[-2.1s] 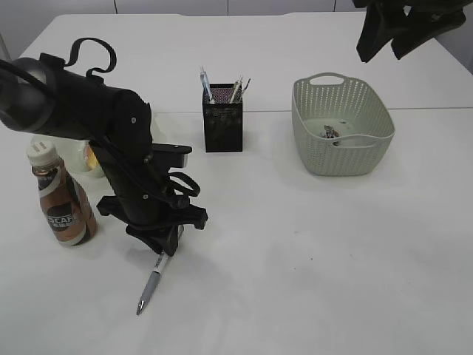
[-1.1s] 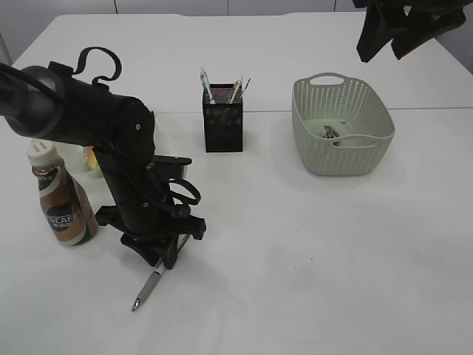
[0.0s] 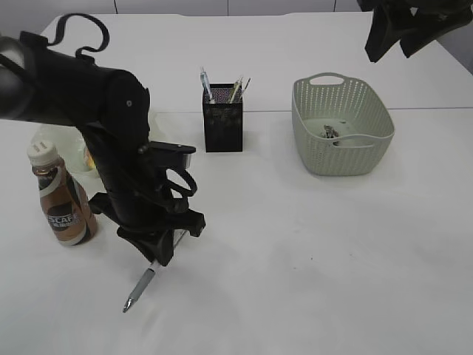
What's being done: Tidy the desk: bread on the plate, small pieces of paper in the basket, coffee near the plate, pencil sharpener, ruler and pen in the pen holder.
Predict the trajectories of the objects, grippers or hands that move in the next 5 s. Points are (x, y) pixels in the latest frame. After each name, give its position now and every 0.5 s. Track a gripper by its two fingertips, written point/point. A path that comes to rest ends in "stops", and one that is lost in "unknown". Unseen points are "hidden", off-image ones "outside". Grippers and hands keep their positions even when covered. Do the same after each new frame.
grey and clear pen: (154, 269) (154, 228) (172, 147) (193, 63) (216, 45) (225, 58) (225, 70) (228, 66) (232, 42) (230, 37) (224, 55)
robot's left gripper: (157, 261)/(162, 262) (155, 226)/(160, 227) (171, 158)/(175, 159) (195, 60)/(199, 61) (221, 37)/(225, 37) (225, 68)/(228, 68) (225, 75)/(229, 75) (227, 66)/(230, 66) (232, 45)/(236, 46) (223, 21)/(227, 21) (223, 58)/(227, 58)

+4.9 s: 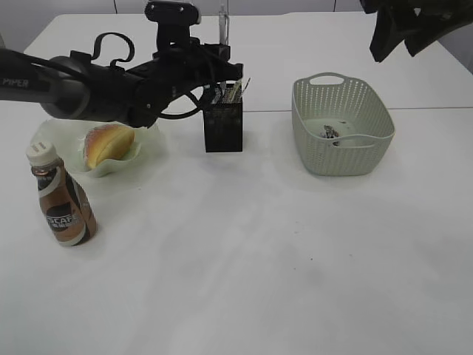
grey and clear pen: (224, 52) (226, 75) (226, 77) hidden (225, 109) stops
robot's left gripper: (223, 53)/(227, 53) (225, 74)/(229, 74) (224, 75)/(230, 76) (219, 77)/(235, 80) (205, 47)/(226, 50) (155, 9)/(191, 13) outside outside stops
robot's right gripper: (382, 54)/(412, 48) (382, 54)/(412, 48) (382, 54)/(412, 48) (382, 54)/(412, 48) (381, 52)/(414, 47) outside outside outside stops

